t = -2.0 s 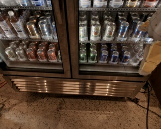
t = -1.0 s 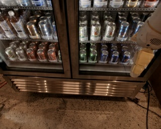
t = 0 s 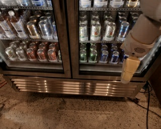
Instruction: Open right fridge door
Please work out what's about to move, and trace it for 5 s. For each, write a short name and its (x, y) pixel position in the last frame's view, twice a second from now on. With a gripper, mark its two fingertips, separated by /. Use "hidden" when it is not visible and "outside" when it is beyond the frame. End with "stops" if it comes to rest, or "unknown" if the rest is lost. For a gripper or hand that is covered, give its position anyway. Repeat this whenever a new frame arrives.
robot gripper: (120, 47)/(124, 82) (115, 52)/(120, 87) (116, 52)/(122, 87) (118, 53)/(127, 85) (115, 53)/(127, 84) (112, 53)/(125, 83) (109, 53)/(124, 81) (106, 53)/(122, 79) (102, 52)/(119, 79) (96, 54)/(112, 82) (94, 55)/(110, 83)

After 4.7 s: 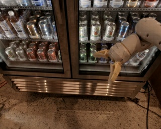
robot gripper: (93, 55)/(110, 83) (95, 54)/(109, 84) (96, 54)/(109, 84) (97, 54)/(109, 86) (99, 57)/(112, 92) (100, 57)/(113, 95) (102, 55)/(111, 94) (104, 52)/(110, 92) (105, 45)/(111, 86) (105, 45)/(112, 85) (105, 46)/(111, 81)

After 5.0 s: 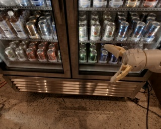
steel-framed glass fridge door: (114, 40) (117, 43) (121, 47) (124, 49) stops
robot gripper: (105, 46)/(111, 81) (105, 47)/(112, 81) (106, 47)/(112, 81) (107, 45)/(112, 79) (109, 39)/(114, 75) (111, 28)/(116, 71) (112, 28)/(115, 71) (111, 27)/(111, 70) (103, 24)/(104, 65) (103, 25)/(103, 65) (104, 28)/(103, 66)

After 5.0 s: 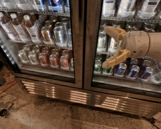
steel-framed glass fridge door: (124, 49) (124, 49) (124, 49) (124, 49) (124, 49) (131, 57) (134, 60) (134, 60) (134, 60) (134, 58) (132, 55)
robot gripper: (104, 28)/(103, 66) (104, 26)/(103, 65) (104, 19)/(102, 60) (103, 21)/(100, 61) (105, 21)/(100, 61) (104, 22)/(100, 61) (105, 25)/(101, 61) (105, 26)/(98, 51) (104, 27)/(98, 38) (103, 26)/(99, 35) (100, 29)/(97, 36)

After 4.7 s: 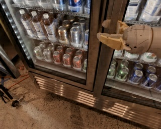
steel-framed glass fridge door: (133, 57) (131, 54) (120, 50) (104, 45) (99, 44) (100, 44) (100, 45) (100, 45) (101, 46) (102, 42) (103, 41)
robot gripper: (103, 24)/(98, 36) (98, 32)/(96, 37) (96, 35)/(96, 38) (96, 37)/(95, 40) (95, 35)/(94, 37) (90, 43)/(90, 45) (89, 47)/(88, 50) (88, 55)/(88, 57) (88, 71)/(87, 73) (87, 71)/(87, 73) (89, 76)/(88, 79)

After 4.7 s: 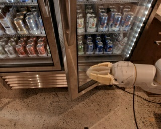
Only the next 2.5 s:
steel-framed glass fridge door: (103, 41) (104, 41) (105, 41) (112, 42) (132, 45) (146, 47)
robot gripper: (87, 71)/(87, 74) (90, 79)/(89, 81) (92, 86)/(91, 88) (93, 91)/(93, 93) stops

